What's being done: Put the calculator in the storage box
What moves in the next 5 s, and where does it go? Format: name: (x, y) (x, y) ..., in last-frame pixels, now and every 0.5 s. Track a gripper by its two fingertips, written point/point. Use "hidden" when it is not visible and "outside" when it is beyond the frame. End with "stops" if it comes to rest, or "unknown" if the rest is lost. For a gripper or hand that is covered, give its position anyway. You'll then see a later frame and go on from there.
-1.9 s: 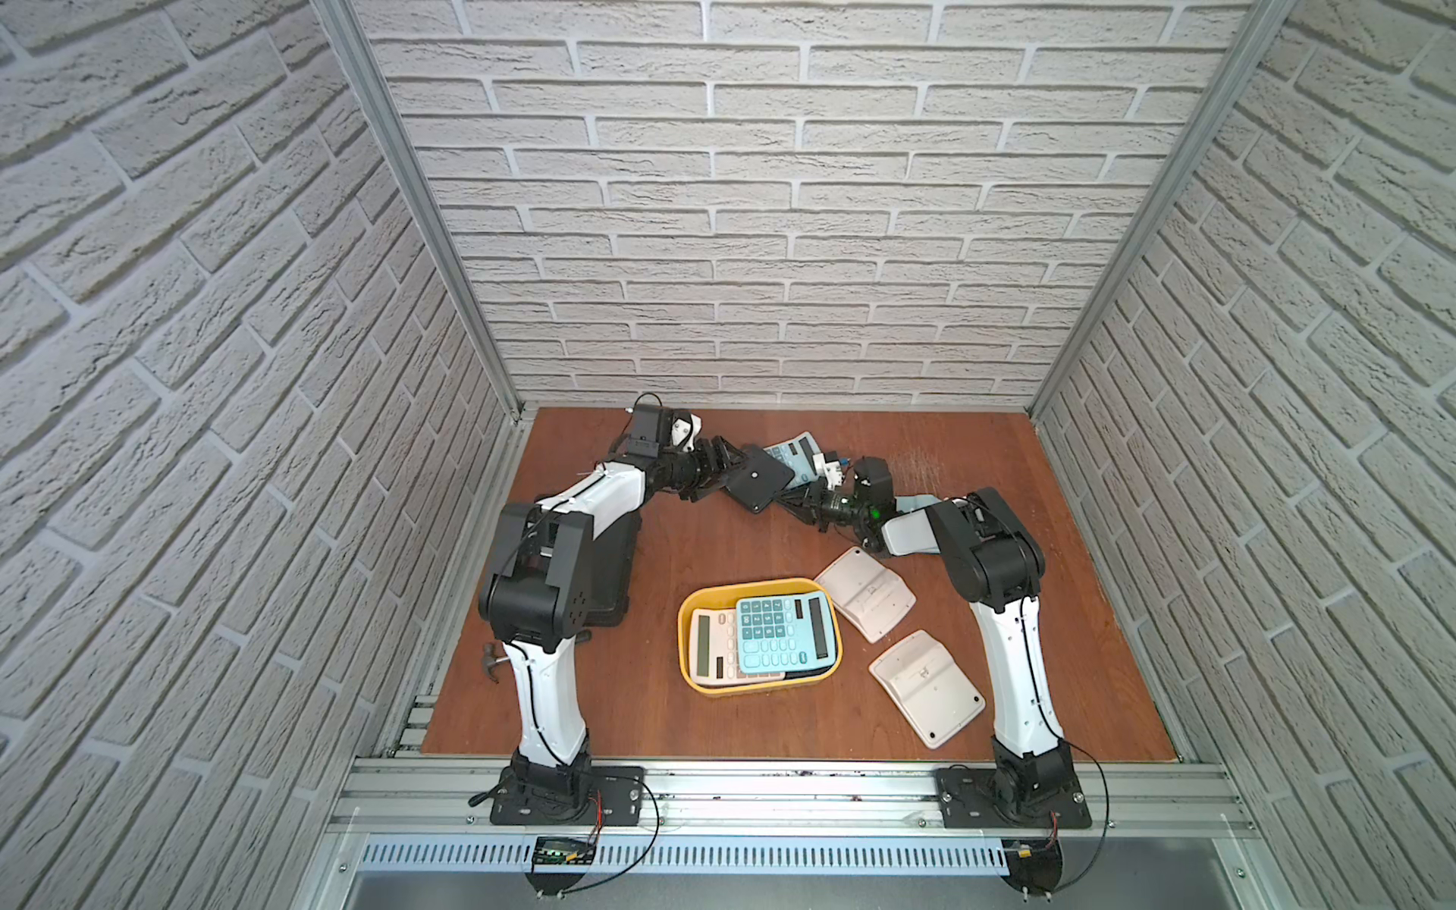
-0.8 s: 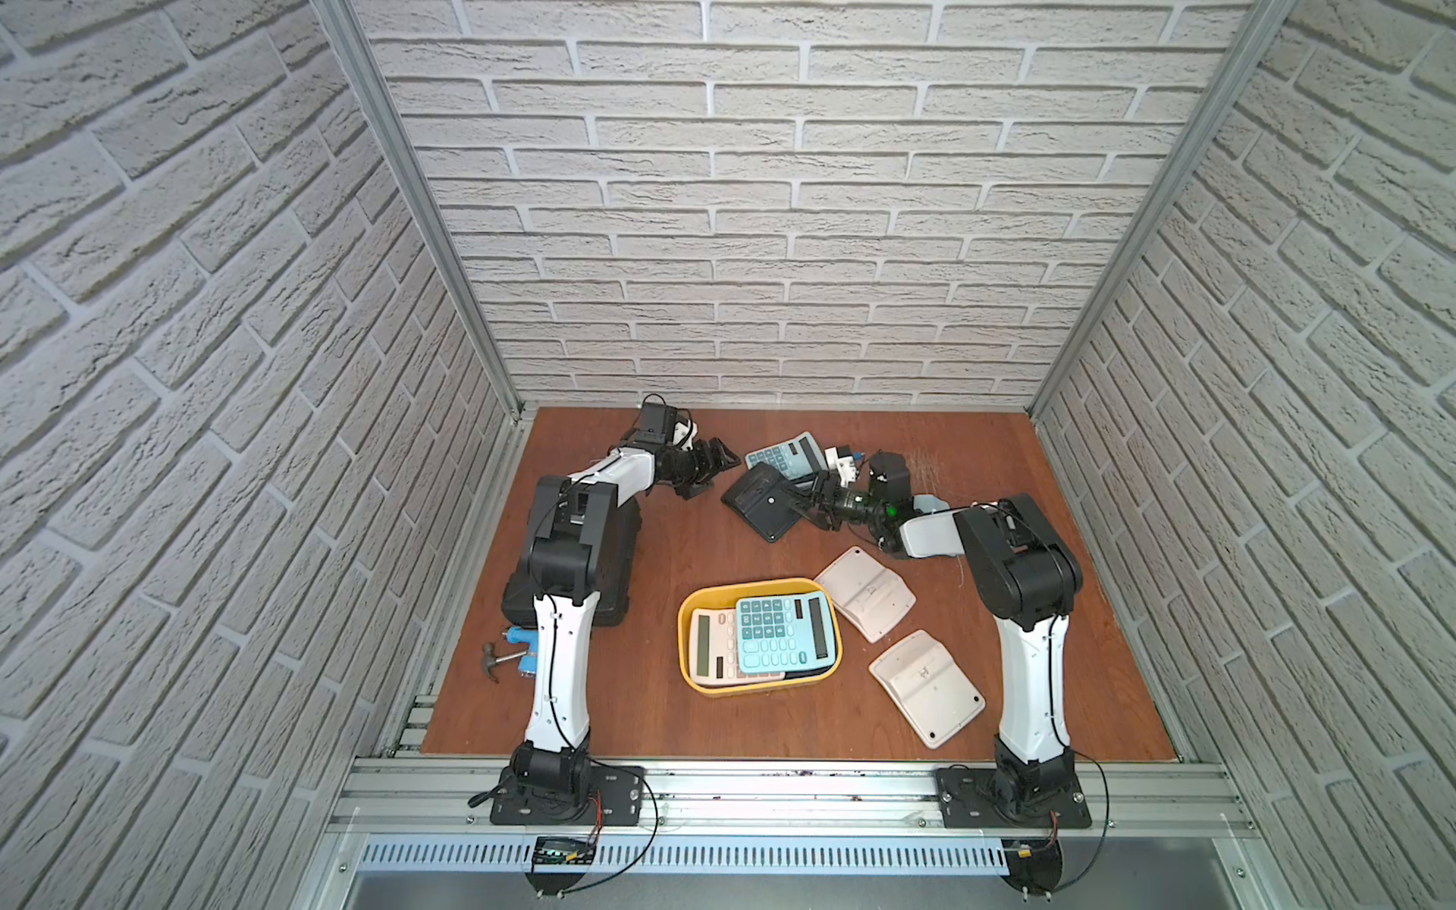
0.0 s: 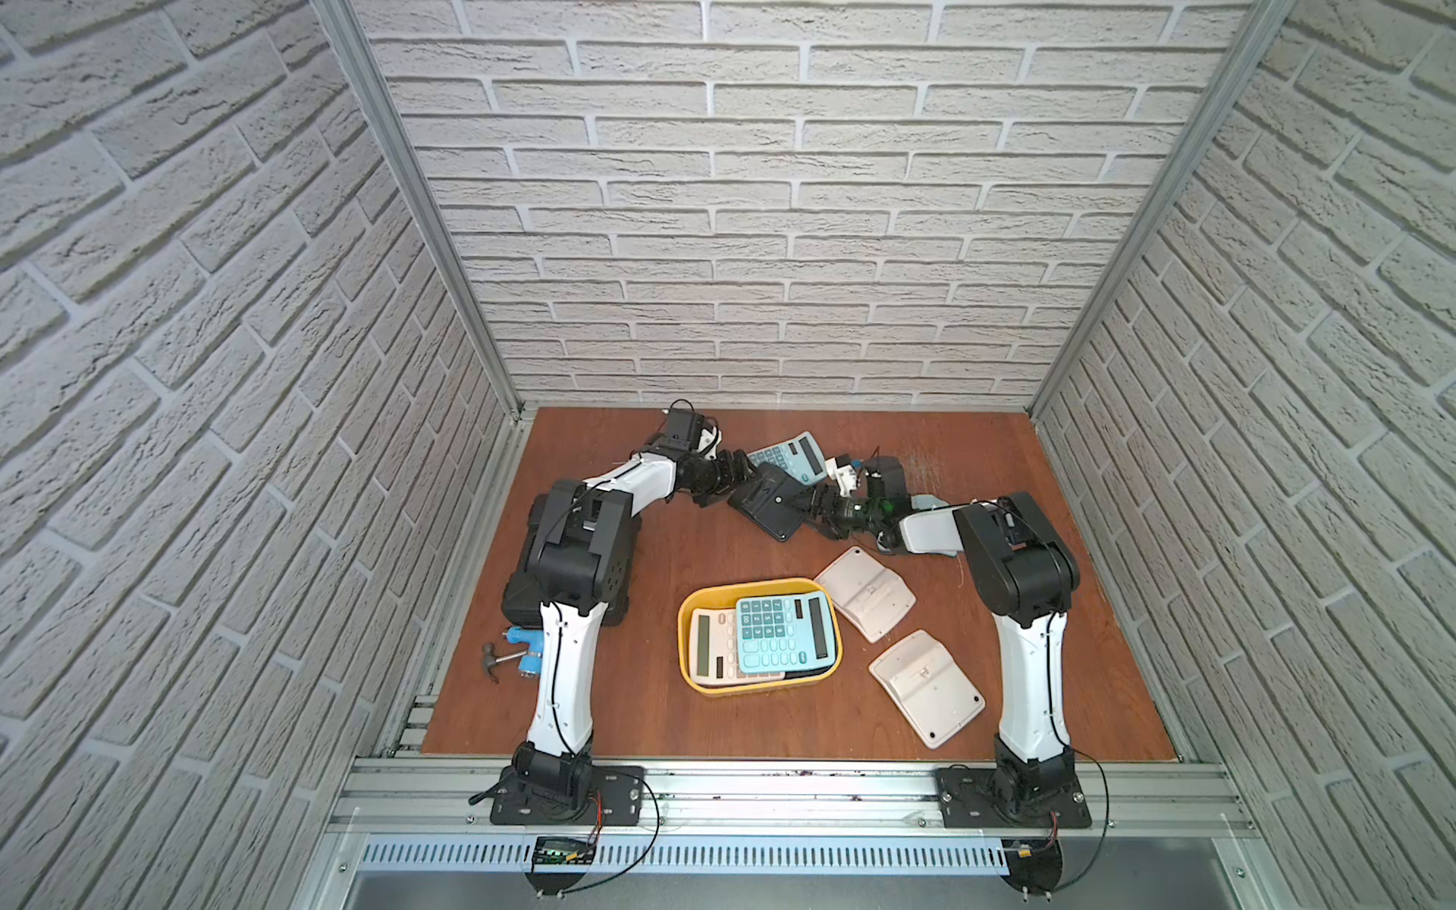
black calculator: (773, 500) (780, 496) (792, 476) (756, 513) (752, 532) (757, 524) (744, 513) (710, 510) (704, 559) (737, 610) (737, 628)
robot's left gripper: (733, 493)/(763, 476) (728, 501)/(756, 481) (698, 472)/(733, 447) (684, 475)/(719, 446) (698, 495)/(728, 471) (734, 506)/(744, 497) (734, 497)/(739, 493) (677, 487)/(682, 483) (661, 547)/(666, 543) (702, 601)/(709, 598) (699, 615)/(705, 612)
robot's right gripper: (785, 502)/(798, 517) (783, 504)/(785, 507) (800, 488)/(804, 488) (785, 541)/(789, 533) (780, 548)/(781, 541) (776, 533)/(778, 527) (770, 539)/(781, 508) (761, 545)/(783, 494) (816, 502)/(865, 475) (836, 533)/(882, 535) (836, 538)/(874, 549)

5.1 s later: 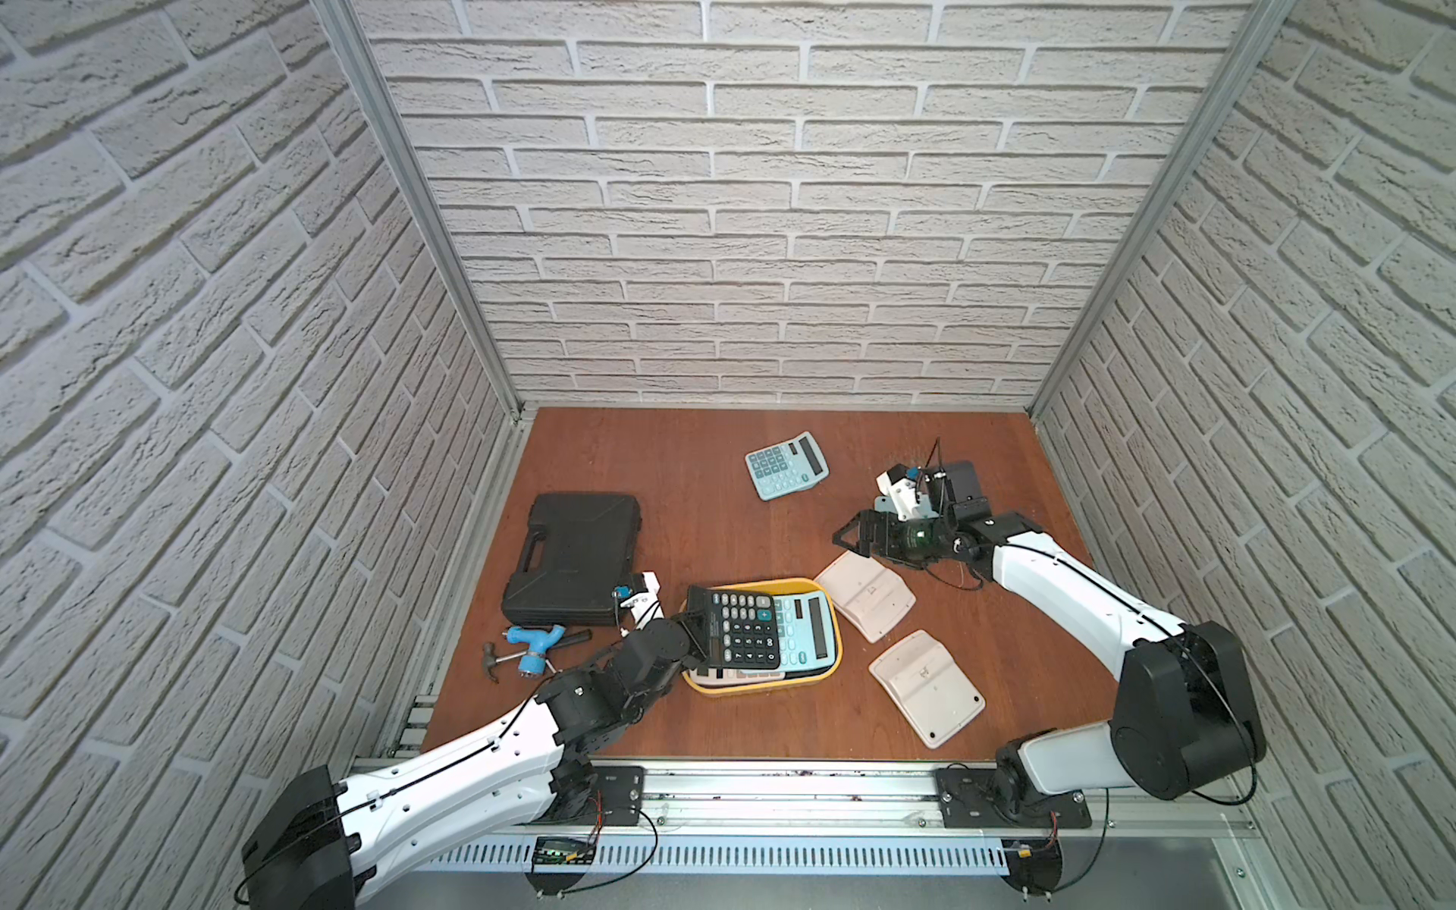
black calculator: (735, 630) (737, 637) (737, 637) (734, 634) (721, 617) (711, 582) stops
yellow storage box: (760, 635) (760, 635) (760, 635) (758, 632) (746, 617) (733, 585) stops
light blue calculator: (785, 632) (785, 632) (785, 632) (783, 631) (771, 617) (758, 585) stops
pink calculator: (737, 644) (737, 644) (737, 644) (735, 641) (724, 623) (713, 589) stops
robot's left gripper: (695, 618)/(705, 612) (668, 628)/(706, 607) (668, 642)/(712, 612) (683, 633)/(717, 600) (673, 613)/(700, 576) (661, 571)/(686, 533) (636, 522)/(667, 486) (650, 518)/(685, 486) (645, 543)/(681, 512) (644, 569)/(680, 538) (635, 585)/(673, 555)
robot's right gripper: (835, 538)/(873, 549) (833, 546)/(868, 558) (829, 591)/(859, 602) (798, 632)/(832, 640) (783, 612)/(817, 623) (776, 567)/(812, 580) (825, 500)/(857, 516) (821, 462)/(842, 474) (811, 455)/(823, 464) (816, 466)/(819, 468) (844, 470)/(847, 473)

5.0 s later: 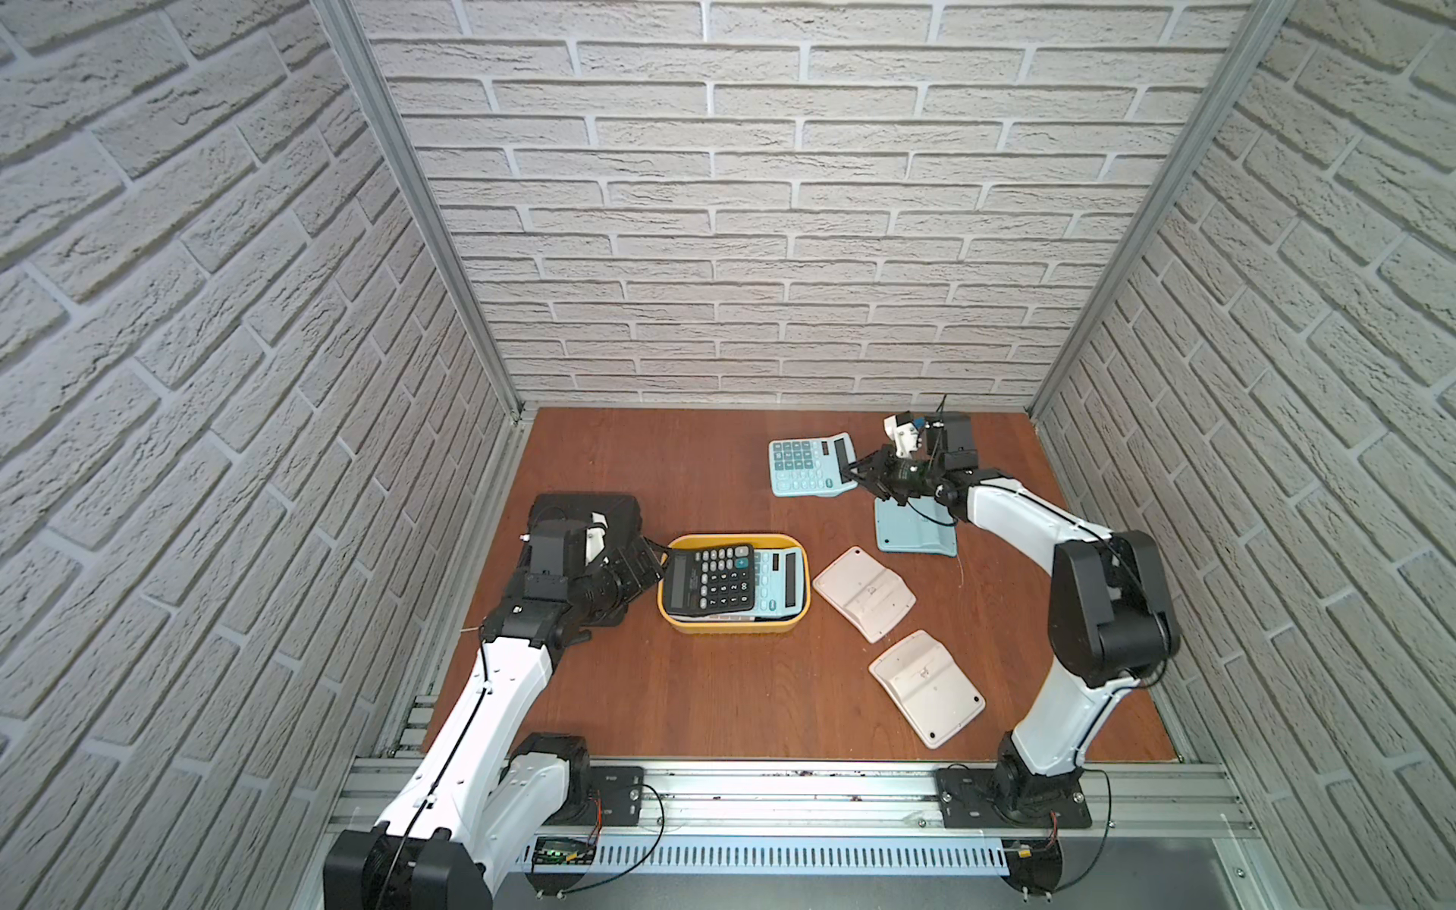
light blue calculator: (814, 466) (828, 489) (804, 541) (785, 565) (769, 571) stops
robot's left gripper: (635, 585)/(673, 555) (629, 599)/(669, 570) (624, 606)/(666, 577) (621, 609)/(663, 580) (621, 609)/(663, 580) (615, 612)/(659, 583) (606, 601)/(654, 575) (633, 574)/(685, 556) (701, 538)/(759, 537) (769, 525)/(826, 531) (818, 536)/(873, 546)
robot's right gripper: (844, 470)/(847, 473) (864, 498)/(867, 501) (835, 561)/(839, 564) (811, 575)/(815, 578) (790, 582)/(794, 585) (785, 578)/(799, 587) (782, 574)/(821, 594) (826, 562)/(875, 571) (903, 564)/(951, 585) (929, 585)/(965, 618) (929, 582)/(958, 616)

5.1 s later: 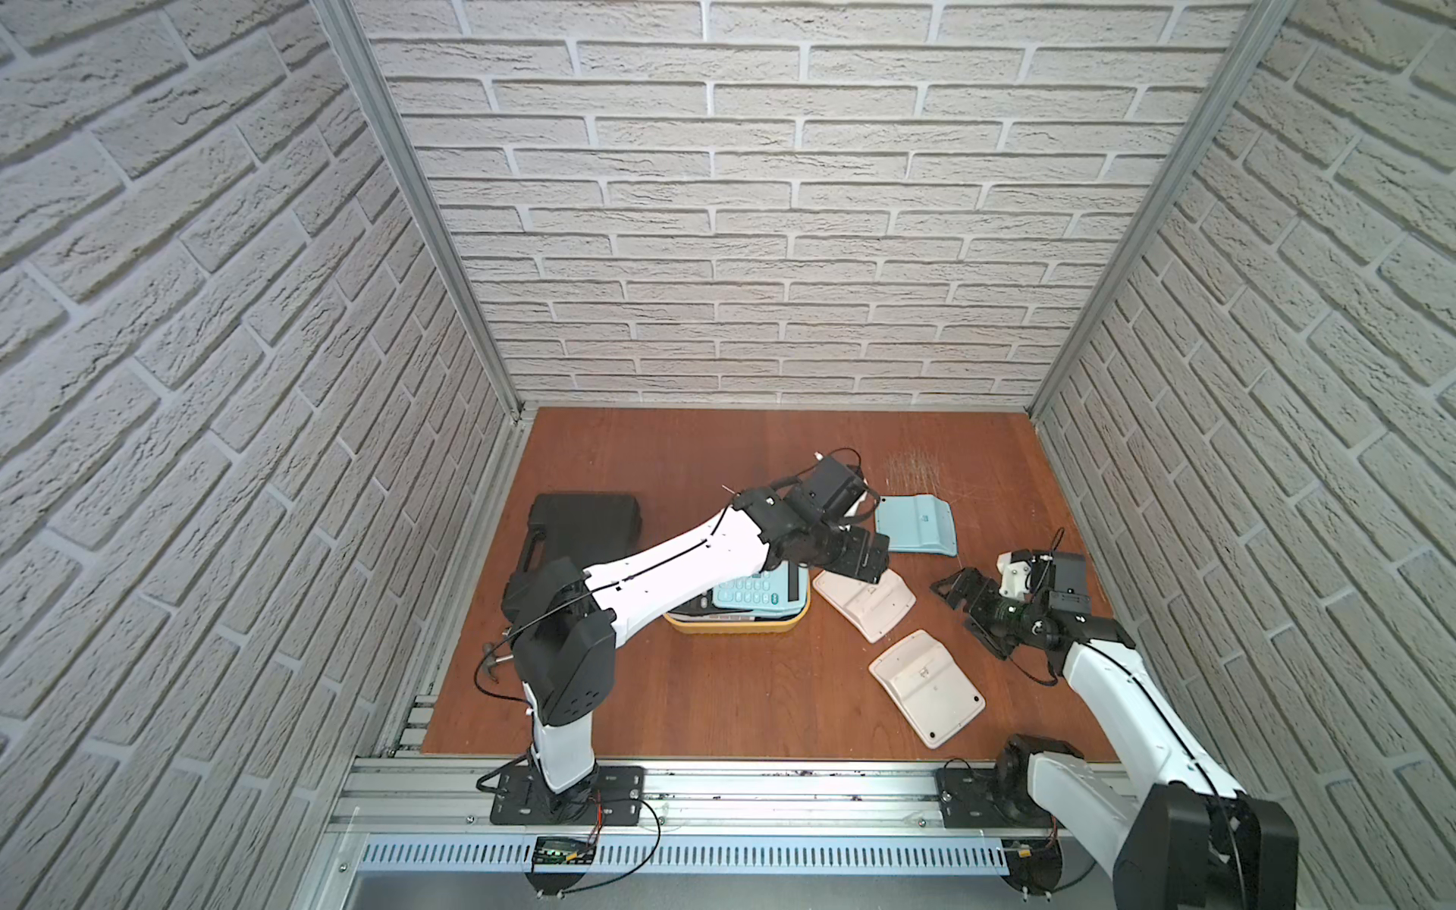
pink calculator: (926, 687) (926, 687) (928, 687) (937, 673) (935, 669) (928, 669) (912, 654) (910, 641) (909, 634) (895, 557) (848, 536)
pink calculator: (865, 591) (865, 591) (865, 591) (865, 591) (865, 582) (862, 578) (857, 573) stops
robot's left gripper: (832, 552)/(888, 567) (858, 655)/(916, 676) (883, 692)/(938, 699) (888, 645)/(938, 641) (884, 629)/(933, 624) (888, 649)/(933, 646) (882, 628)/(907, 623) (897, 607)/(911, 603) (895, 605)/(908, 601) (883, 520)/(898, 516) (823, 501)/(837, 495)
robot's right gripper: (933, 588)/(965, 623) (942, 611)/(979, 652) (931, 618)/(968, 659) (935, 622)/(973, 662) (932, 617)/(968, 657) (927, 617)/(960, 657) (921, 615)/(943, 647) (922, 601)/(932, 623) (931, 598)/(947, 624) (910, 584)/(939, 589) (848, 597)/(888, 566)

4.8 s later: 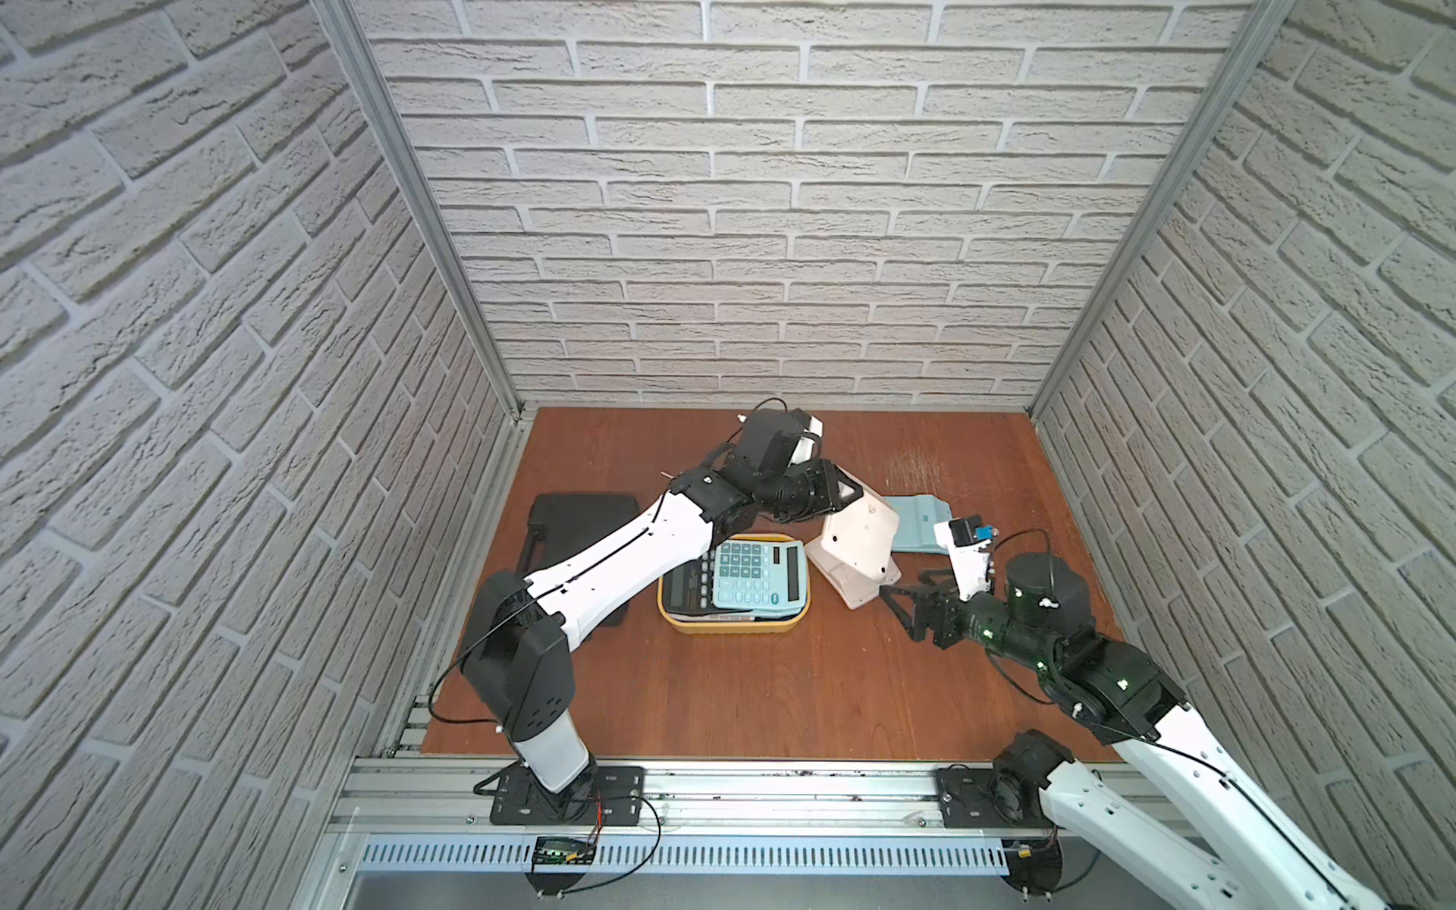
pink calculator: (860, 530) (830, 544) (805, 560) (836, 544) (866, 527) (861, 521) (833, 521) (821, 527) (801, 537) (748, 562) (714, 576)
robot's left gripper: (847, 497)/(861, 492) (807, 509)/(820, 500) (793, 534)/(807, 523) (774, 535)/(816, 500) (710, 506)/(758, 480) (750, 541)/(782, 521) (783, 529)/(787, 524) (784, 537)/(786, 535) (747, 529)/(750, 526) (679, 558)/(683, 555) (674, 579)/(678, 576)
robot's right gripper: (881, 589)/(918, 575) (809, 597)/(844, 555) (808, 575)/(828, 548) (822, 558)/(828, 551) (892, 529)/(901, 527) (863, 527)/(865, 531) (847, 525)/(846, 530) (841, 535)/(841, 539) (840, 541)/(849, 557) (851, 558)/(875, 575) (856, 559)/(881, 575)

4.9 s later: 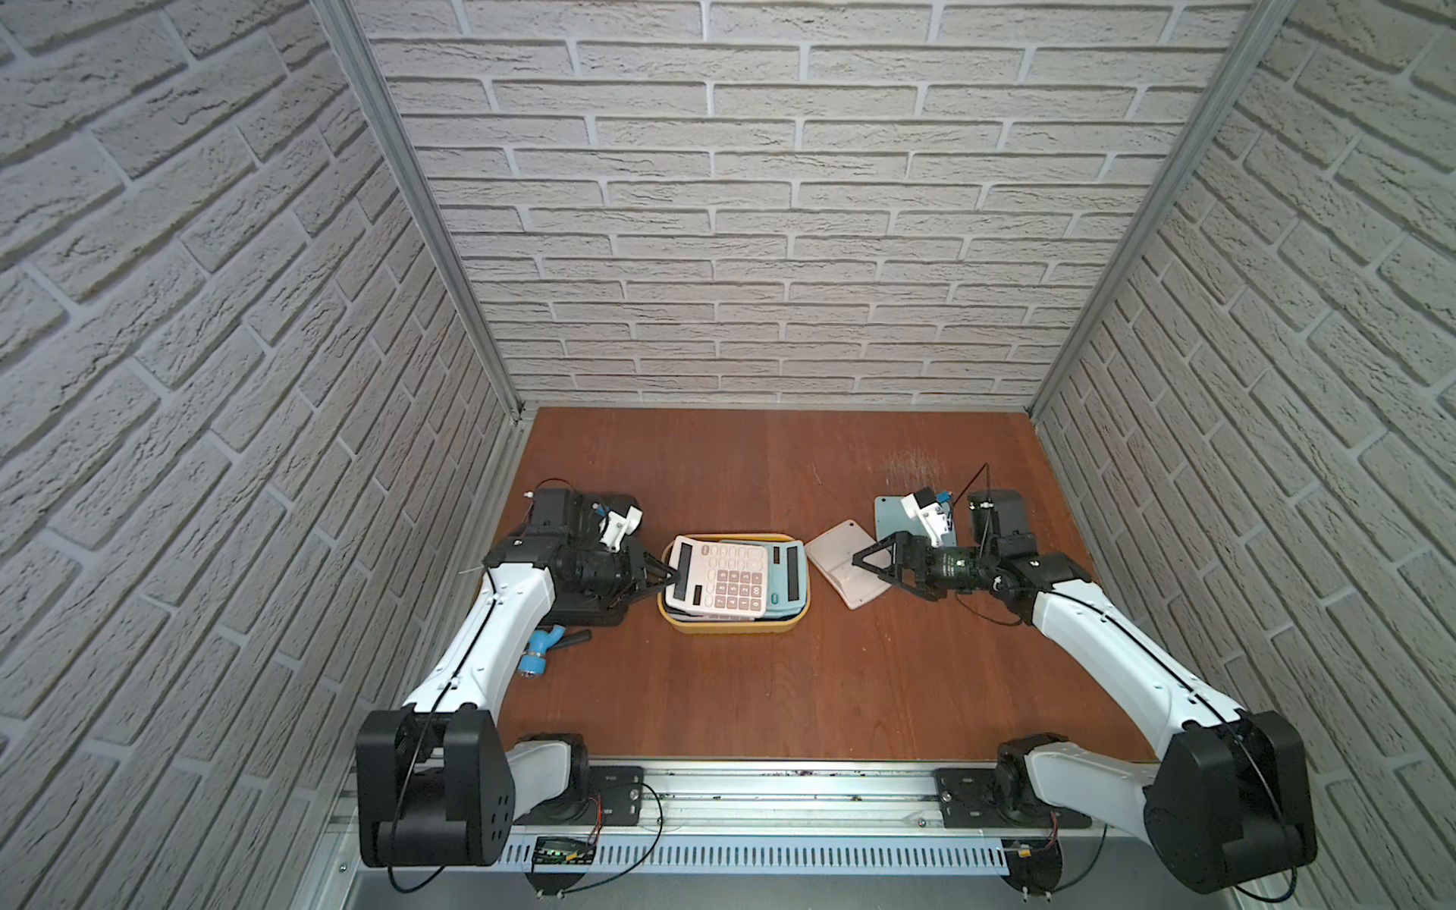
robot's left gripper: (674, 580)/(678, 577) (665, 575)/(669, 571) (663, 573)/(668, 569) (657, 583)/(671, 573) (651, 584)/(670, 572) (650, 582)/(669, 569) (645, 587)/(679, 566) (657, 586)/(691, 564) (634, 554)/(685, 535) (725, 463)/(776, 460) (786, 478)/(835, 480)
robot's right gripper: (856, 559)/(881, 575) (856, 560)/(880, 575) (855, 561)/(879, 576) (855, 562)/(879, 578) (855, 561)/(877, 577) (855, 562)/(876, 578) (855, 563)/(876, 579) (855, 566)/(877, 583) (873, 567)/(909, 583) (890, 544)/(923, 567) (866, 539)/(892, 559)

